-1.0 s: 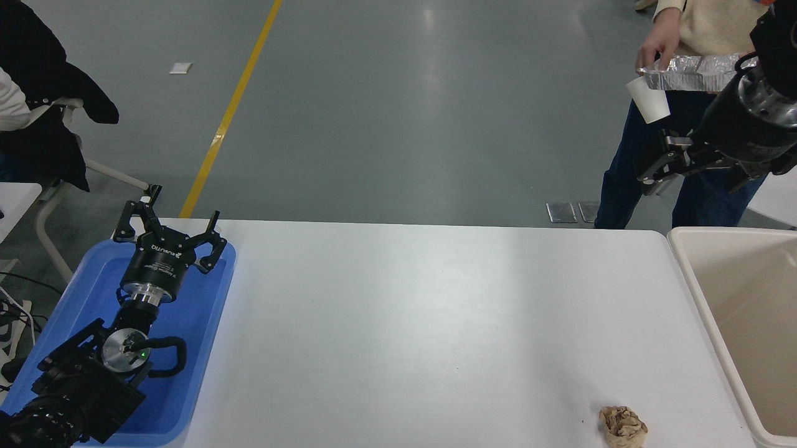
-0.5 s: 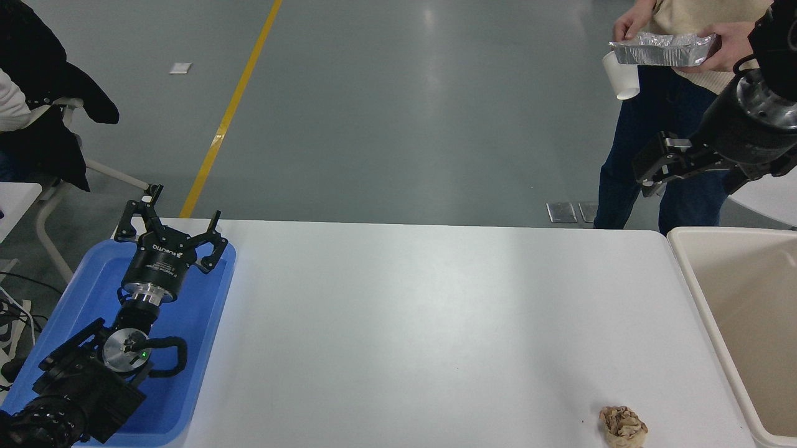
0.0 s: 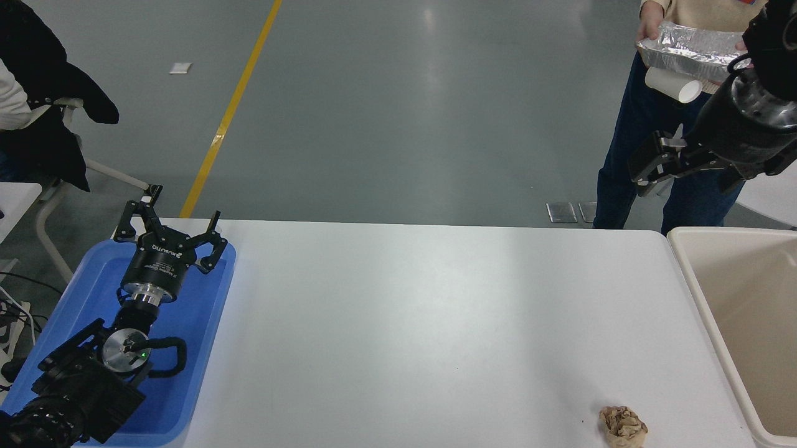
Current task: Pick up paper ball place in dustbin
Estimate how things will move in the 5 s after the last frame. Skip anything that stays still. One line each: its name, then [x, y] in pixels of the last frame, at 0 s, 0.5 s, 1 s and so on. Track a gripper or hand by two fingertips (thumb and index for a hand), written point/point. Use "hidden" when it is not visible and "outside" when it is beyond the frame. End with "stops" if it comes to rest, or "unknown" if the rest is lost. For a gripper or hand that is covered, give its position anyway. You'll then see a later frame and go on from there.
crumpled brown paper ball: [623, 427] [623, 427] [623, 427] [623, 427] [623, 427] [623, 427] [622, 428] [633, 431] [675, 349] [716, 251] [739, 199]
white paper cup: [674, 85] [684, 88] [681, 37] [691, 25] [706, 25] [708, 30] [690, 40] [691, 41] [680, 51] [650, 71] [635, 78]
aluminium foil tray: [692, 52] [702, 56] [708, 2] [737, 0] [745, 0] [740, 4] [735, 8] [732, 11] [714, 17] [701, 44] [701, 63]
left hand: [655, 36]/[643, 44] [665, 46]/[651, 63] [674, 13]/[655, 21] [686, 4]/[664, 12] [692, 3]/[674, 12] [680, 9]/[672, 20] [672, 14]/[662, 22] [669, 15]/[660, 25] [654, 9]/[648, 24] [650, 29]/[637, 44] [660, 43]/[642, 54]
right hand: [737, 45]/[741, 65] outside [751, 25]/[726, 23] [762, 15]/[732, 12] [770, 16]/[740, 10] [782, 26]/[752, 21] [782, 28]/[750, 28] [781, 33]/[745, 36] [767, 15]/[735, 49] [749, 32]/[723, 73] [726, 59]/[723, 94]
robot's right gripper: [646, 189]/[721, 186] [644, 190]/[719, 187] [640, 242]/[711, 241] [625, 340]/[689, 349] [622, 406]/[682, 413] [598, 419]/[654, 428] [609, 430]/[628, 433] [633, 434]/[633, 434] [677, 371]/[677, 371] [712, 234]/[712, 234] [750, 191]/[750, 191]

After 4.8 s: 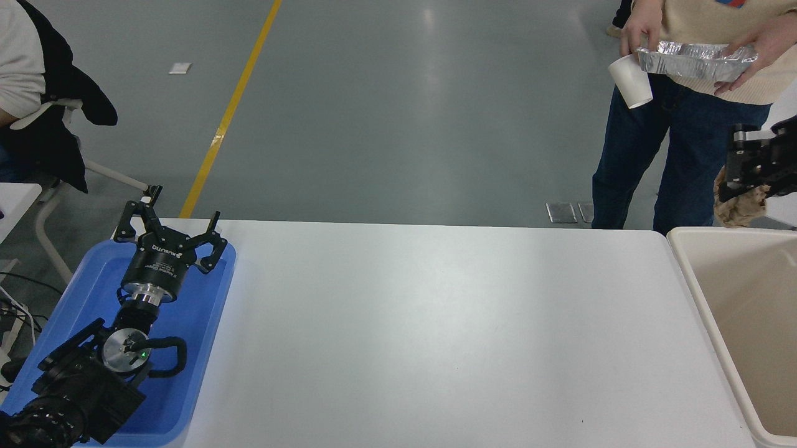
white paper cup: [630, 81] [642, 74] [635, 74] [619, 71] [610, 71] [602, 75] [600, 78] [619, 95] [689, 130] [738, 150] [708, 151]
aluminium foil tray: [696, 61] [707, 66] [703, 69] [700, 74] [705, 81] [704, 85] [697, 93] [702, 102] [747, 116] [786, 138] [772, 153]
left hand: [653, 49]/[634, 56] [670, 36]/[652, 51] [661, 39]/[646, 55] [644, 41]/[632, 55] [635, 44]/[625, 58] [633, 48]/[619, 62] [631, 52]/[617, 65] [645, 70]/[632, 78] [708, 107]/[696, 110] [763, 128]/[752, 134] [741, 133]/[728, 139]
right hand: [721, 53]/[716, 91] [732, 66]/[732, 99] [730, 70]/[733, 101] [735, 72]/[739, 101] [743, 76]/[748, 103] [744, 78]/[746, 107] [739, 78]/[742, 114] [757, 104]/[757, 132] [788, 143]/[783, 153] outside outside
robot's right gripper: [737, 195]/[737, 195] outside outside outside outside outside outside outside [783, 260]/outside [693, 192]/[665, 236] [654, 173]/[612, 207]

